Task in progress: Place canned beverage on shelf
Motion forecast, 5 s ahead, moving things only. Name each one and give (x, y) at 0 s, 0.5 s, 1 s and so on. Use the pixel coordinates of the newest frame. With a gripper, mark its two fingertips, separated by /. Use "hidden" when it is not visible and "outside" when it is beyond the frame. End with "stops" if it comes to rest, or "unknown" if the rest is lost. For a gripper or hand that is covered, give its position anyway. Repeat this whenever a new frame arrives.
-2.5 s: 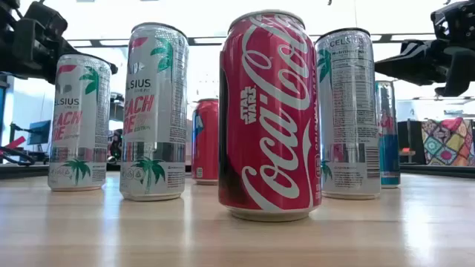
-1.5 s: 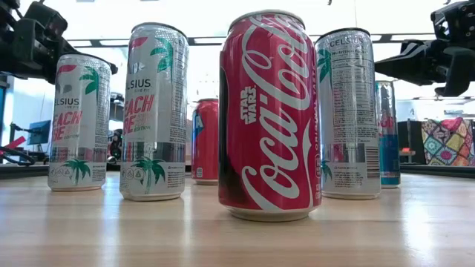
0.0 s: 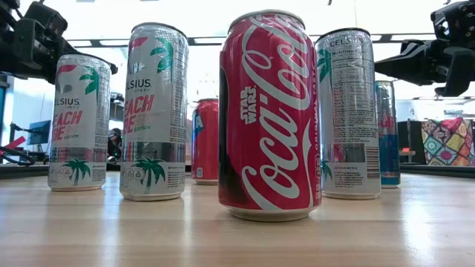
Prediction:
robot's left gripper: (117, 71)/(116, 70) (118, 61)/(117, 58) (114, 26)/(112, 22) (110, 9)/(108, 4) (127, 5)/(126, 1) outside (145, 2)/outside outside outside stops
robot's right gripper: (364, 82)/(364, 82) (364, 80)/(364, 80) (363, 39)/(363, 39) (350, 23)/(350, 23) (342, 27)/(342, 27) (336, 28)/(336, 28) (352, 52)/(352, 52) (344, 61)/(344, 61) (340, 75)/(340, 75) (365, 57)/(365, 57) (365, 55)/(357, 63)

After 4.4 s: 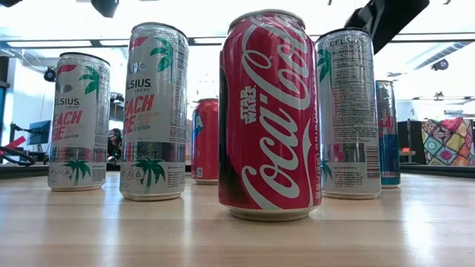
blue and silver Red Bull can: (381, 134) (381, 134) (381, 134) (381, 134) (381, 134) (379, 134) (349, 92) (312, 41) (282, 0) hidden hidden
robot's right gripper: (367, 56)/(367, 56) (366, 56)/(360, 61) (366, 59)/(358, 74) (373, 79)/(362, 89) (370, 98)/(361, 103) (366, 104)/(360, 106) (362, 78)/(358, 84) outside/(326, 13) outside (246, 21)/(252, 27) (254, 70)/(259, 70)

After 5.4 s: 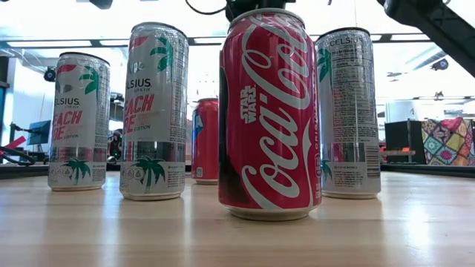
robot's right gripper: (255, 88)/(259, 89) (242, 89)/(246, 91) (244, 89)/(248, 91) (246, 94)/(250, 96) (250, 101)/(254, 103) (242, 100)/(248, 102) (240, 95)/(246, 96) (238, 67)/(245, 72) (230, 39)/(233, 43) (228, 65)/(228, 65) (250, 86)/(250, 86)

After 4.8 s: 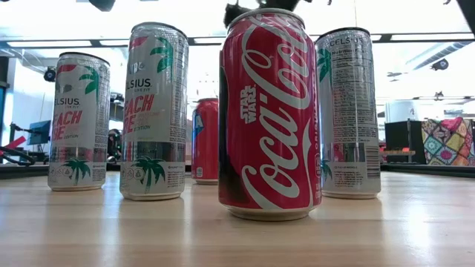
robot's right gripper: (237, 80)/(237, 80) (254, 98)/(254, 98) (252, 108)/(252, 108) (250, 108)/(250, 108) (241, 99)/(241, 99) (240, 96)/(240, 96) (251, 98)/(251, 98) (242, 92)/(242, 92) (240, 91)/(240, 91) (243, 97)/(243, 97) (238, 94)/(239, 94)

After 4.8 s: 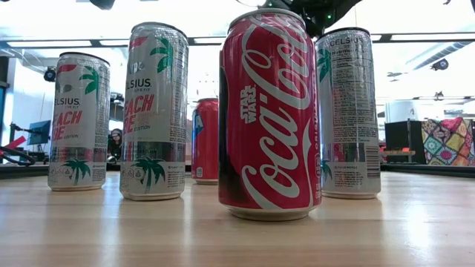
robot's right gripper: (241, 95)/(241, 95) (241, 109)/(241, 109) (240, 107)/(240, 107) (245, 109)/(245, 109) (245, 113)/(245, 113) (244, 112)/(244, 112) (242, 110)/(242, 110) (244, 109)/(244, 109) (246, 109)/(247, 109) (240, 105)/(240, 105) (243, 100)/(244, 100)

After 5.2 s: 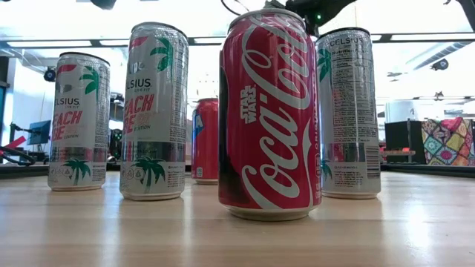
robot's right gripper: (256, 97)/(257, 97) (253, 100)/(253, 100) (253, 101)/(253, 101) (250, 101)/(250, 101) (249, 100)/(249, 100) (243, 115)/(243, 115) (240, 121)/(240, 122) (248, 111)/(248, 111) (248, 112)/(248, 112) (241, 107)/(241, 107) (240, 107)/(240, 107)

